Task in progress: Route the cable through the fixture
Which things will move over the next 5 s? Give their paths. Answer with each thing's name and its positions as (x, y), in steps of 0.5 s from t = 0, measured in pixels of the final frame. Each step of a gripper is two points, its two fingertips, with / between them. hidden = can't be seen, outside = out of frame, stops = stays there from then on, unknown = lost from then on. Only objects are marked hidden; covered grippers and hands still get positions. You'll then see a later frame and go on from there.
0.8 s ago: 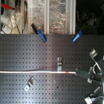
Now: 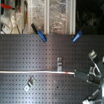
white cable with red band: (48, 72) (47, 72) (44, 71) (45, 73) (47, 74) (50, 74) (52, 75) (52, 74) (53, 76) stops
robot's right gripper: (95, 78)/(95, 77) (92, 82)/(92, 81) (84, 82)/(85, 81) (90, 83)/(90, 82) (99, 82)/(99, 81) (102, 80)/(102, 79) (101, 82)/(101, 81) (99, 82)/(99, 81) (102, 85)/outside outside outside

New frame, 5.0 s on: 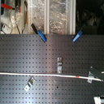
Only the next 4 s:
white cable with red band: (54, 75) (53, 75) (52, 75) (52, 74) (51, 74) (50, 74) (49, 75) (47, 75) (44, 75)
robot's right gripper: outside outside (102, 80)/(102, 79) (102, 79)/(102, 78) (101, 77)/(101, 76) (99, 76)/(100, 75) (95, 76)/(95, 75) (89, 77)/(89, 76) (83, 76)/(84, 75)

